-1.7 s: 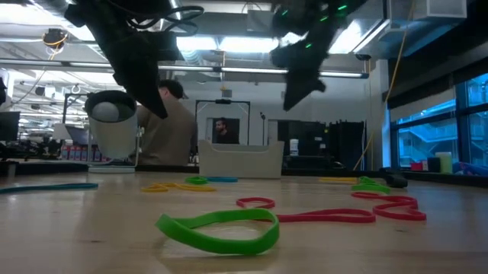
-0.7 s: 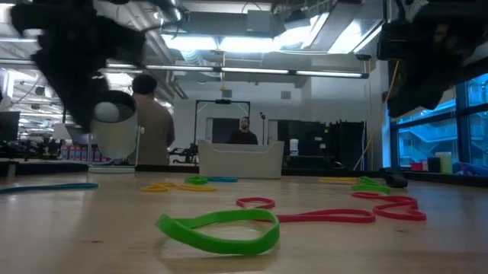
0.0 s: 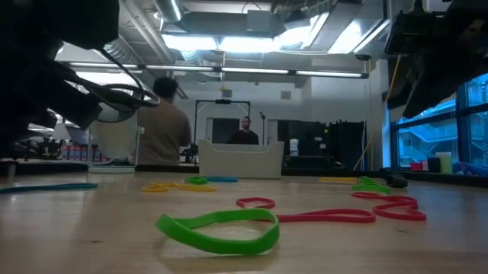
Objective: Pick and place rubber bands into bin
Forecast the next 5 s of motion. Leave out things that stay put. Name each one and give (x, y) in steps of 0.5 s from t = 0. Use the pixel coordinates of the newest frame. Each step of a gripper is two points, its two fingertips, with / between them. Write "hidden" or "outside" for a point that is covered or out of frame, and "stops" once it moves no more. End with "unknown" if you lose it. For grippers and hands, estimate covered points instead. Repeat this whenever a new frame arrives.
robot's left gripper: outside outside (112, 100)/(112, 100) (216, 75)/(216, 75) (246, 104)/(246, 104) (235, 154)/(236, 154) (234, 151)/(238, 151) (244, 97)/(249, 95) (221, 92)/(221, 92) (178, 126)/(178, 126) (138, 115)/(138, 115)
robot's right gripper: (408, 116)/(407, 117) (408, 116)/(408, 117) (408, 116)/(408, 117) (407, 116)/(406, 117) (386, 114)/(386, 114) (375, 117)/(375, 117) (372, 118)/(373, 118) (372, 117)/(372, 118) (371, 116)/(371, 117) (362, 112)/(362, 112) (342, 125)/(344, 126)

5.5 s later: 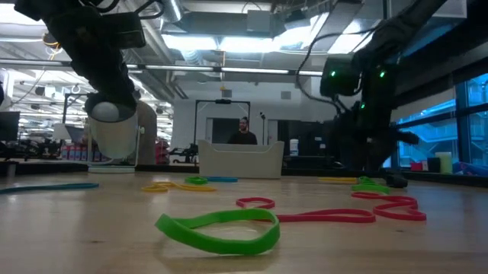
green rubber band: (368, 181) (364, 179) (341, 124) (257, 111) hidden hidden hidden hidden hidden hidden hidden
long blue rubber band: (47, 187) (47, 187) (47, 187) (47, 187) (47, 187) (47, 187) (47, 187) (47, 187) (47, 187) (49, 183) (81, 154)
robot's left gripper: (134, 107)/(134, 107) (134, 107)/(134, 107) (135, 107)/(135, 107) (136, 107)/(136, 107) (137, 107)/(137, 107) (138, 107)/(138, 107) (153, 90)/(153, 90) (132, 99)/(132, 99) (77, 152)/(81, 153) (46, 198)/(48, 201) (111, 133)/(111, 133)
robot's right gripper: (355, 177)/(367, 178) (366, 185)/(367, 185) (336, 122)/(336, 122) (257, 111)/(257, 111) (246, 161)/(248, 161) (252, 138)/(261, 139) (264, 82)/(268, 84) (347, 89)/(347, 90) (396, 110)/(396, 110) (405, 108)/(405, 108) (417, 105)/(416, 106)

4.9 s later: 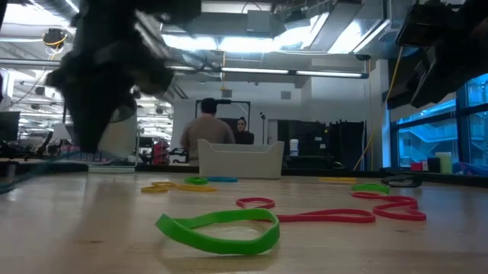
long blue rubber band: (55, 166) (188, 105) (244, 108) (237, 141) hidden hidden hidden hidden hidden hidden hidden
black rubber band: (390, 172) (390, 172) (390, 172) (390, 172) (390, 172) (390, 172) (390, 172) (390, 172) (391, 171) (394, 167) (322, 111)
robot's left gripper: (87, 153)/(88, 153) (194, 78)/(194, 78) (245, 83)/(245, 83) (240, 131)/(240, 131) (233, 156)/(235, 156) (226, 121)/(231, 119) (221, 86)/(221, 86) (200, 89)/(200, 89) (182, 81)/(182, 81) (158, 84)/(158, 84) (137, 83)/(136, 83)
robot's right gripper: (416, 105)/(416, 106) (415, 105)/(415, 106) (403, 105)/(402, 105) (378, 103)/(378, 103) (365, 104)/(365, 105) (353, 101)/(353, 102) (328, 96)/(337, 100) (368, 154)/(380, 152) (385, 178)/(396, 175) (395, 171)/(395, 171) (323, 111)/(323, 111)

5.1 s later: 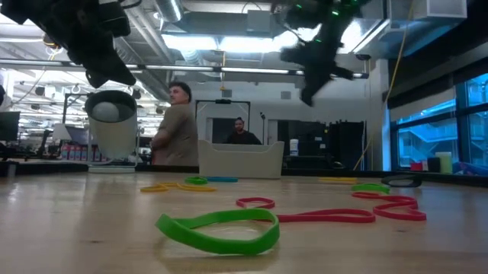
black rubber band: (307, 100) (253, 118) (252, 143) hidden hidden hidden hidden hidden hidden hidden hidden
robot's left gripper: (134, 83)/(134, 83) (134, 81)/(134, 81) (134, 81)/(134, 81) (134, 81)/(134, 81) (134, 81)/(134, 81) (134, 82)/(134, 82) (135, 82)/(135, 81) (143, 72)/(143, 72) (150, 74)/(150, 74) (147, 59)/(147, 59) (169, 50)/(169, 49)
robot's right gripper: (305, 101)/(305, 101) (247, 122)/(247, 122) (245, 140)/(249, 141) (243, 134)/(253, 136) (242, 131)/(251, 133) (253, 77)/(254, 77) (306, 85)/(306, 85) (397, 98)/(398, 98) (424, 104)/(424, 104) (441, 101)/(441, 101) (456, 97)/(456, 98)

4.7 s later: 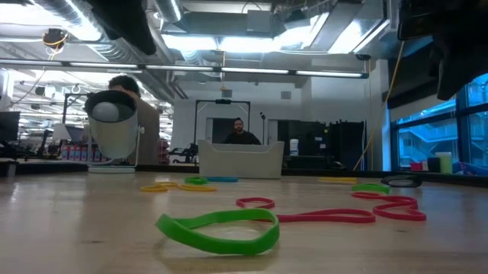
yellow rubber band: (178, 186) (178, 186) (178, 186) (178, 186) (178, 186) (177, 186) (171, 167) (197, 132) (228, 111) (236, 139) hidden
robot's left gripper: (152, 53)/(152, 53) (180, 54)/(180, 54) (166, 81)/(166, 81) (169, 144)/(170, 144) (162, 178)/(164, 180) (162, 191)/(162, 191) (166, 157)/(166, 157) (200, 108)/(200, 108) (232, 95)/(232, 95) (239, 141)/(239, 141) (235, 158)/(238, 158)
robot's right gripper: (445, 99)/(445, 100) (464, 95)/(464, 96) (485, 91)/(483, 92) (477, 89)/(476, 90) (474, 86)/(473, 87) (472, 83)/(471, 84) (472, 83)/(471, 84) (454, 83)/(453, 84) (418, 85)/(417, 85) (394, 94)/(394, 94) (384, 97)/(384, 98)

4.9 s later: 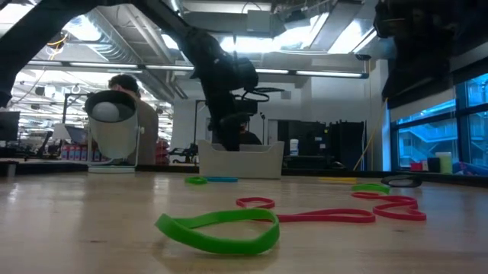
robot's left gripper: (236, 158)/(237, 159) (232, 132)/(237, 132) (217, 96)/(222, 94) (189, 117)/(189, 117) (148, 137)/(148, 137) (120, 127)/(120, 127) (106, 134)/(106, 134) stops
robot's right gripper: (385, 97)/(386, 97) (383, 98)/(383, 98) (383, 98)/(384, 98) (388, 99)/(388, 99) (395, 96)/(396, 97) (398, 98)/(398, 98) (463, 129)/(463, 129) outside outside outside outside

